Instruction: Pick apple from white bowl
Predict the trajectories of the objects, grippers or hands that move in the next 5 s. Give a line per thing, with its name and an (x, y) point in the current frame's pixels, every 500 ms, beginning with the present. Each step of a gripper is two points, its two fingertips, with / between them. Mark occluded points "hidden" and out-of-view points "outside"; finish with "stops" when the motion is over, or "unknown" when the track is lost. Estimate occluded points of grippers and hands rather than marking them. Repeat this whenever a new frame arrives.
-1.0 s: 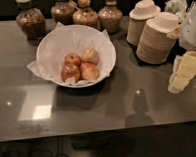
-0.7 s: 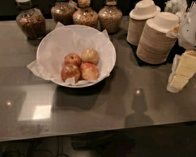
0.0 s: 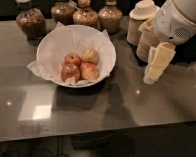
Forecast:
robot gripper: (148, 82)/(139, 29) (141, 81)/(134, 30) (124, 78)/(120, 31) (109, 74)/(105, 32) (101, 72)/(98, 35) (96, 71)/(93, 39) (92, 68)/(89, 49) (90, 74)/(89, 53) (90, 79)/(89, 57) (89, 79)/(88, 60) (89, 79)/(88, 61)

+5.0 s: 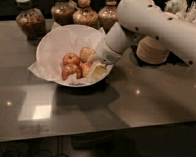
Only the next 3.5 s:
red-yellow apple: (89, 71) (89, 72) (90, 72) (90, 72) (91, 69) (92, 63) (91, 53) (90, 43)
robot gripper: (89, 79)/(88, 61) (89, 79)/(88, 62) (89, 79)/(88, 63) (89, 79)/(89, 64) (90, 77)/(90, 61) (92, 71)/(91, 55) (92, 61)/(90, 44) (92, 51)/(89, 33)

